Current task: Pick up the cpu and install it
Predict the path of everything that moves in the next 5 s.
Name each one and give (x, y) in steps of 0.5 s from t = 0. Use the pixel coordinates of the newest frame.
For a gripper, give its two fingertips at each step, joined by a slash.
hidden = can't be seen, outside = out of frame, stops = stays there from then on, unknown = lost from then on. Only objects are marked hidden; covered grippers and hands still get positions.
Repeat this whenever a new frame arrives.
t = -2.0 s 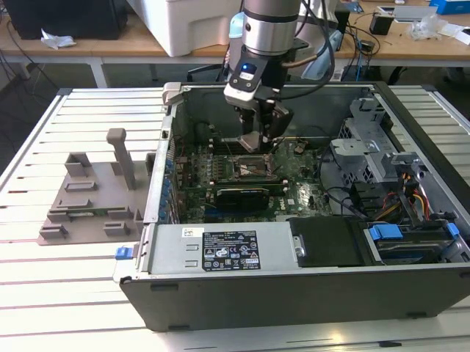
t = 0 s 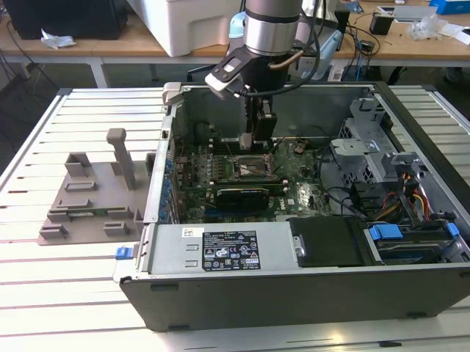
black robot gripper: (255, 137)/(258, 150) (254, 137)/(257, 150) (254, 137)/(256, 150) (254, 138)/(256, 152) (254, 139)/(256, 153) (254, 140)/(256, 154) (254, 142)/(256, 155) (254, 143)/(255, 156) stops

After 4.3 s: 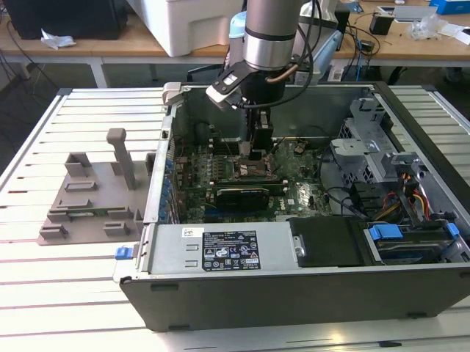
square silver CPU: (250, 149) (250, 150) (250, 151) (250, 152) (250, 153) (250, 154) (250, 156) (250, 157) (250, 159) stops
black robot gripper: (253, 145)/(255, 158) (253, 146)/(255, 159) (253, 147)/(255, 160) (253, 148)/(255, 161) (253, 149)/(255, 162) (253, 150)/(255, 164) (253, 152)/(255, 165) (253, 153)/(255, 166) (253, 154)/(255, 167) stops

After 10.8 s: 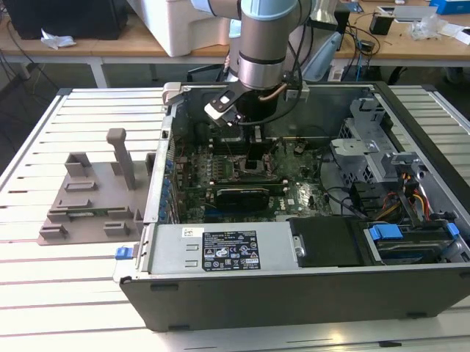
black robot gripper: (250, 161)/(250, 168) (250, 160)/(250, 165) (250, 156)/(250, 159) (251, 148)/(251, 151) (252, 140)/(252, 143) (252, 131)/(252, 134) (256, 130)/(256, 133) (259, 129)/(259, 132) (266, 129)/(266, 132) (285, 129)/(285, 132) (292, 131)/(293, 134)

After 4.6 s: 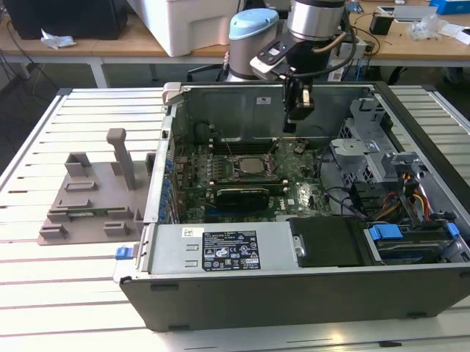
metal CPU socket load plate: (274, 149) (274, 149) (273, 149) (272, 149) (271, 150) (269, 150) (267, 151) (264, 153) (252, 165) stops
black robot gripper: (289, 129)/(289, 132) (293, 131)/(294, 134) (294, 134)/(295, 137) (291, 136)/(292, 139) (287, 138)/(288, 141) (283, 141)/(284, 144) (279, 141)/(280, 144) (277, 141)/(278, 144) (273, 141)/(274, 144) (266, 144)/(267, 147) (258, 147)/(259, 150)

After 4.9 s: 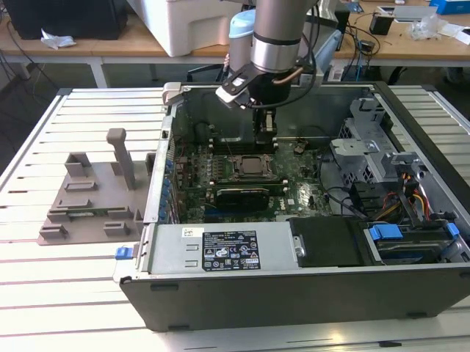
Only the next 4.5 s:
black robot gripper: (259, 147)/(260, 150) (255, 148)/(255, 151) (250, 150)/(250, 153) (245, 151)/(245, 154) (243, 155)/(243, 158) (241, 159)/(241, 162) (242, 160)/(242, 163) (247, 158)/(247, 161) (253, 156)/(253, 159) (253, 154)/(253, 157)

